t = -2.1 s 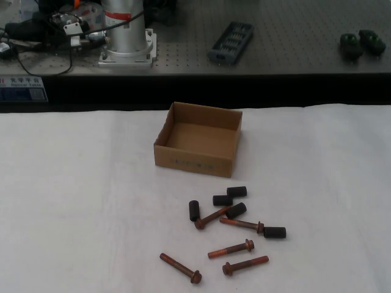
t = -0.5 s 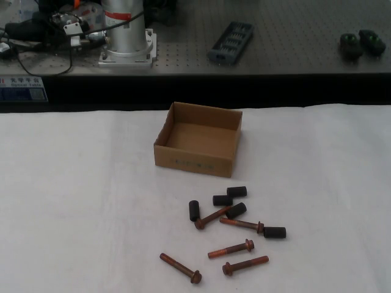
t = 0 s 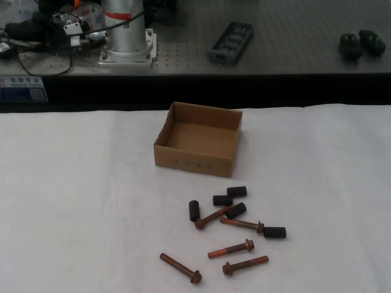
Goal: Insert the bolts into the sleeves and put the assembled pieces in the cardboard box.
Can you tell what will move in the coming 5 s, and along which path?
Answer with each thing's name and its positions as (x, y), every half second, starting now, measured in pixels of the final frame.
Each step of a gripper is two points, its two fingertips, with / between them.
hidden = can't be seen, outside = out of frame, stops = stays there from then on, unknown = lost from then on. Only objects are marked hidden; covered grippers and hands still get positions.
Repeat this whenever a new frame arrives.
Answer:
right gripper: outside outside outside outside (289, 208)/(303, 221) (274, 214)/(284, 232) (269, 212)/(278, 230) (266, 221)/(274, 240) (262, 224)/(270, 242) (264, 224)/(271, 241) (262, 224)/(268, 239)

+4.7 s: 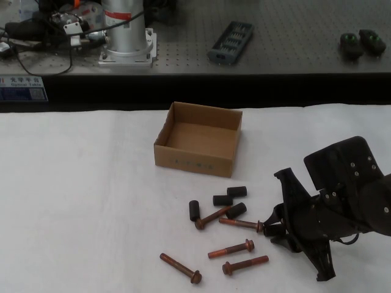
black cylindrical sleeve: (275, 230) (272, 230) (266, 228) (283, 197) (304, 189) (305, 190) (305, 190) (305, 190) (304, 189) (304, 188) (305, 184)
rusty flange bolt: (243, 225) (239, 224) (234, 227) stops
left gripper: outside outside outside outside outside outside (176, 228)/(176, 255) (185, 249)/(174, 274) (190, 252)/(179, 276) (196, 257)/(184, 281) (197, 265)/(187, 284)
right gripper: (264, 224)/(271, 240) (261, 224)/(267, 239) (255, 223)/(261, 237) (274, 198)/(277, 207) (296, 196)/(299, 204) (297, 197)/(299, 205) (297, 197)/(299, 206) (297, 197)/(299, 206) (297, 196)/(299, 205) (296, 195)/(298, 203) (297, 191)/(299, 200)

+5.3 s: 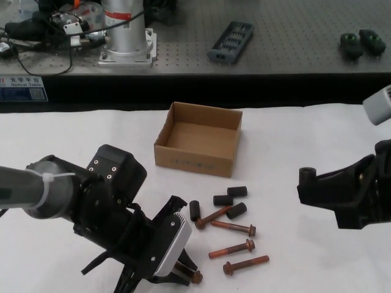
black cylindrical sleeve: (307, 181) (309, 178) (306, 182) (274, 161) (247, 142) (227, 129) (218, 130) (214, 134) (219, 126) (224, 118) (222, 123)
rusty flange bolt: (183, 269) (194, 280) (184, 196) (186, 117) (198, 78) (212, 57) (221, 61) (226, 69) (224, 70) (226, 70) (224, 59)
left gripper: (196, 269)/(189, 284) (206, 280)/(201, 289) (193, 191)/(195, 199) (193, 105)/(194, 113) (204, 61)/(203, 68) (219, 38)/(217, 45) (229, 41)/(227, 49) (234, 51)/(231, 59) (233, 52)/(230, 60) (234, 51)/(232, 60) (233, 38)/(231, 46)
right gripper: (299, 189)/(301, 197) (300, 185)/(301, 193) (298, 190)/(300, 198) (267, 167)/(268, 176) (240, 147)/(240, 155) (220, 133)/(219, 141) (211, 134)/(211, 142) (208, 137)/(207, 146) (213, 129)/(212, 138) (217, 121)/(216, 129) (216, 126)/(215, 135)

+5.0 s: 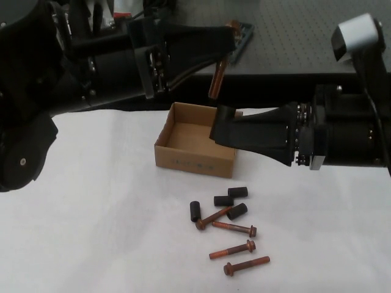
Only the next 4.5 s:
black cylindrical sleeve: (222, 123) (222, 124) (221, 125) (221, 125) (221, 125) (223, 125) (229, 125) (234, 126) (237, 132) (239, 142)
rusty flange bolt: (224, 59) (229, 62) (233, 66) (236, 68) (236, 69) (238, 71) (240, 74) (242, 77) (245, 86) (248, 99)
left gripper: (233, 38)/(231, 46) (238, 41)/(236, 49) (243, 44)/(240, 52) (247, 46)/(244, 55) (247, 47)/(244, 55) (249, 50)/(246, 58) (249, 54)/(246, 62) (249, 58)/(246, 66) (250, 67)/(248, 75) (254, 81)/(251, 88)
right gripper: (216, 126)/(215, 135) (215, 127)/(215, 135) (215, 127)/(214, 136) (214, 128)/(214, 136) (215, 128)/(214, 136) (217, 128)/(216, 136) (223, 128)/(223, 136) (229, 128)/(229, 136) (233, 133)/(233, 142) (235, 143)/(235, 152)

